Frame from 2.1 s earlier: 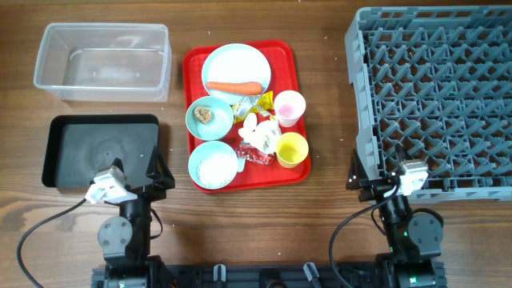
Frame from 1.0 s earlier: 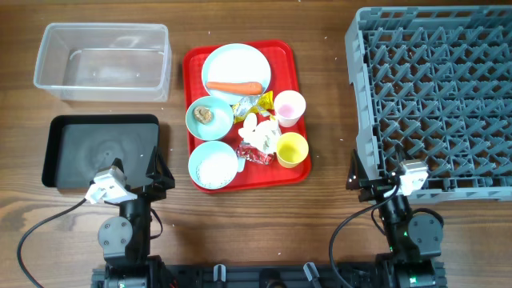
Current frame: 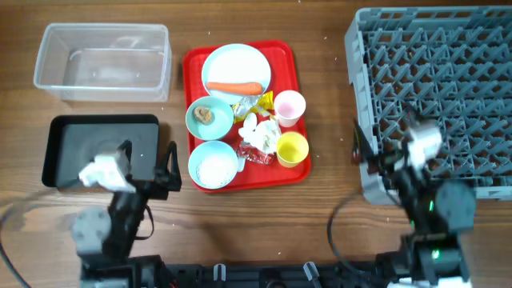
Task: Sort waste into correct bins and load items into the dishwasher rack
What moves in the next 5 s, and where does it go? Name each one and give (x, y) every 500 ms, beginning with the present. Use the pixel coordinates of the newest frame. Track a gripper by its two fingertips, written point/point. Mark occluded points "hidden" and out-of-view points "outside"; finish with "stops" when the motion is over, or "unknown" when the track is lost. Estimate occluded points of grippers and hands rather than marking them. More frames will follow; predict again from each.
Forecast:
crumpled white napkin: (262, 134) (262, 134) (262, 135) (245, 121) (161, 48) (121, 65) (121, 78) stops
yellow foil wrapper: (253, 106) (253, 106) (253, 107) (253, 108) (254, 110) (254, 110) (254, 111) (224, 105) (92, 69) (80, 68) (80, 68)
robot's left gripper: (131, 142)/(171, 142) (184, 73)/(224, 75) (239, 115)/(268, 123) (256, 127)/(256, 127) (151, 37)/(151, 37) (134, 59)/(171, 48) (237, 100)/(261, 108) (252, 103)/(252, 103) (97, 57)/(133, 45) (243, 126)/(272, 137) (248, 145)/(263, 151)
robot's right gripper: (354, 118)/(402, 102) (335, 77)/(376, 59) (337, 85)/(377, 70) (336, 86)/(373, 72) (337, 85)/(373, 72) (337, 84)/(373, 72) (337, 88)/(372, 76) stops

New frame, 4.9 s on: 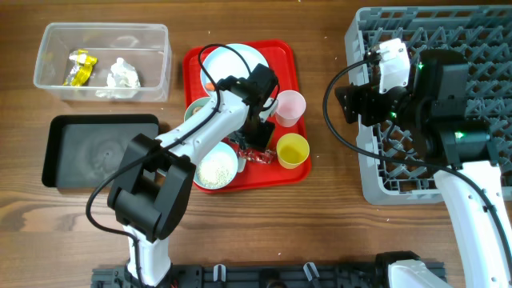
red foil wrapper: (256, 153) hidden hidden (97, 62) stops
green bowl: (208, 118) (208, 118) (208, 118) (208, 118) (201, 118) (136, 141) (107, 118) hidden (202, 110) stops
brown food scrap: (202, 115) (202, 115) (202, 115) hidden hidden (115, 150) (97, 170) (75, 174) stops
blue bowl: (213, 165) (213, 165) (213, 165) (213, 165) (213, 165) (214, 166) (214, 166) (214, 166) (214, 166) (213, 166) (201, 162)
white rice: (214, 171) (214, 171) (214, 171) (214, 171) (214, 171) (214, 171) (214, 171) (214, 171) (214, 171) (214, 172) (201, 171)
robot's left gripper: (249, 142)/(265, 148) (253, 141)/(253, 141) (101, 73)/(134, 56) (219, 113)/(247, 113) (229, 122)/(229, 122) (143, 133)/(143, 133) (107, 112)/(107, 112) (220, 92)/(220, 92) (218, 123)/(240, 129) (232, 170)/(245, 174) (237, 168)/(237, 168)

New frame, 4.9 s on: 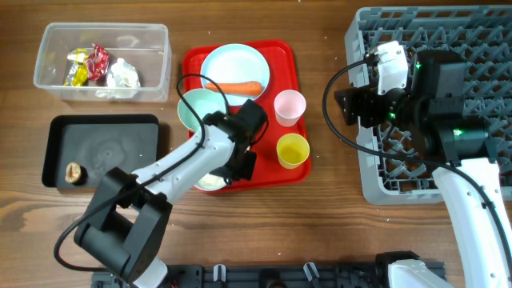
green bowl: (202, 110) (202, 110) (202, 110) (202, 110) (202, 110) (202, 110) (202, 110) (202, 110) (202, 110) (206, 135) (210, 152)
blue bowl: (210, 166) (162, 145) (130, 130) (164, 138) (197, 146) (223, 153) (218, 156) (217, 156) (217, 156) (231, 166) (252, 161)
white rice: (211, 174) (159, 162) (117, 152) (120, 149) (123, 147) stops
orange carrot: (234, 88) (234, 88) (234, 88) (234, 88) (234, 88) (234, 88) hidden hidden (233, 89) (212, 95) (176, 99)
light blue plate: (235, 74) (235, 74) (235, 74) (235, 74) (235, 74) (235, 74) (235, 74) (235, 74) (234, 74) (228, 77) (224, 77)
white plastic spoon: hidden hidden (248, 142) hidden hidden hidden (262, 143) (262, 143) (262, 143) (264, 143) (267, 142)
robot's left gripper: (234, 174)/(235, 174) (160, 109)/(160, 109) (119, 115)/(119, 115) (114, 110)/(114, 110) (176, 97)/(176, 97) (242, 167)/(242, 167) (232, 131)/(264, 141) (216, 69)/(248, 63) (231, 78)/(258, 87) (236, 84)/(244, 89) (191, 63)/(203, 64)

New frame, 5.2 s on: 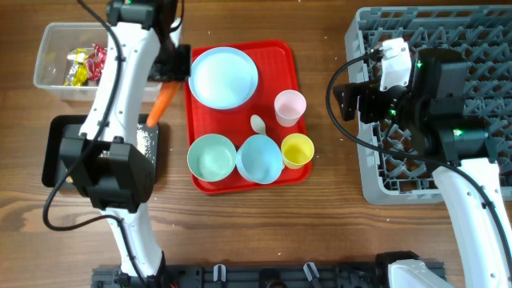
orange carrot: (164, 100) (90, 135) (80, 157) (90, 159) stops
pink cup: (290, 108) (290, 108) (290, 108) (290, 108) (290, 108) (289, 108) (282, 99) (278, 50) (287, 56) (287, 57) (324, 59)
robot's left gripper: (168, 80)/(181, 81) (86, 130)/(98, 124) (64, 153)/(79, 137) (68, 91)/(93, 71) (231, 79)/(262, 84) (265, 100)/(283, 105) (273, 107)/(273, 107) (279, 55)/(279, 55) (287, 59)/(287, 59) (289, 60)/(289, 60) (289, 62)/(291, 63)
robot's right gripper: (335, 89)/(374, 80) (333, 91)/(372, 82) (333, 91)/(372, 82) (333, 90)/(372, 82) (330, 90)/(367, 81) (327, 88)/(364, 79) (328, 85)/(363, 78) (321, 73)/(335, 59) (294, 74)/(299, 59) (288, 73)/(290, 61) (297, 66)/(300, 54)

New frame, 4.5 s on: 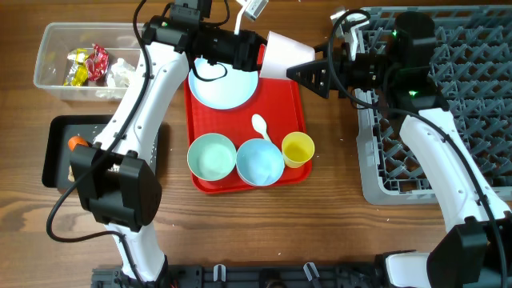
pink cup: (287, 57) (327, 59) (366, 61) (427, 102) (433, 160) (425, 168) (421, 176) stops
yellow cup: (298, 150) (298, 150) (298, 150) (298, 150) (298, 150) (298, 150) (298, 150) (297, 144) (293, 115) (288, 86) (285, 62)
robot's left gripper: (289, 60)/(289, 60) (289, 62)/(291, 63) (276, 66)/(282, 66) (253, 77)/(265, 79) (254, 92)/(264, 93) (253, 92)/(264, 94) (253, 92)/(264, 93) (274, 120)/(291, 130) (282, 136)/(282, 136) (284, 67)/(284, 67) (280, 63)/(280, 63)
robot's right gripper: (288, 73)/(290, 61) (303, 64)/(306, 53) (345, 61)/(354, 61) (439, 118)/(461, 137) (421, 159)/(444, 178) (416, 160)/(439, 179) (405, 156)/(439, 183) (401, 106)/(444, 127) (399, 104)/(442, 123) (341, 64)/(356, 59) (312, 69)/(312, 54)

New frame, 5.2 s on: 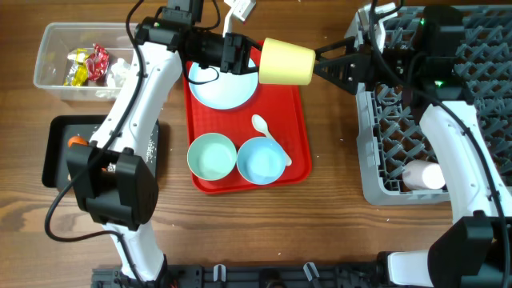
yellow cup: (286, 62) (296, 67) (300, 66) (327, 67) (353, 68) (396, 72) (484, 146) (510, 140) (510, 145) (503, 149) (500, 150)
robot's left gripper: (281, 63)/(281, 63) (284, 65)/(284, 65) (288, 67)/(288, 67) (288, 67)/(289, 68) (282, 72)/(285, 73) (258, 75)/(264, 77) (256, 94)/(260, 96) (255, 95)/(259, 96) (246, 101)/(258, 103) (203, 95)/(223, 94) (184, 93)/(204, 88)
robot's right gripper: (314, 69)/(313, 55) (314, 82)/(310, 70) (298, 79)/(296, 68) (304, 75)/(302, 64) (337, 62)/(338, 59) (392, 81)/(414, 92) (477, 138)/(498, 162) (470, 160)/(484, 176) (382, 80)/(420, 92) (290, 74)/(321, 75) (250, 71)/(272, 69)

